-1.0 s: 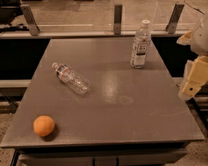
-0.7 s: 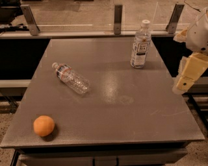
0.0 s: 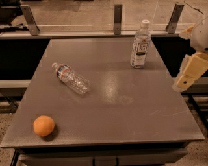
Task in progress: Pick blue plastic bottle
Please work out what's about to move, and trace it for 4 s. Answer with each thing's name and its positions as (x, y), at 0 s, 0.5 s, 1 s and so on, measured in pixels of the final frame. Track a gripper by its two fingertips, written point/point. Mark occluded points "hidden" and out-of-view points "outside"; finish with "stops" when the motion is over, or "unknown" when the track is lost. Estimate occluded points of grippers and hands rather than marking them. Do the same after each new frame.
blue-tinted tea bottle with white label: (141, 46) (141, 46) (141, 46) (141, 46) (141, 46) (141, 46) (141, 46) (142, 46) (147, 45)
robot gripper: (176, 89)/(180, 35) (172, 70)/(183, 21) (161, 53)/(176, 11) (154, 52)/(169, 16) (147, 51)/(162, 21) (141, 50)/(155, 25) (139, 49)/(149, 30) (139, 48)/(147, 34) (144, 48)/(152, 34)

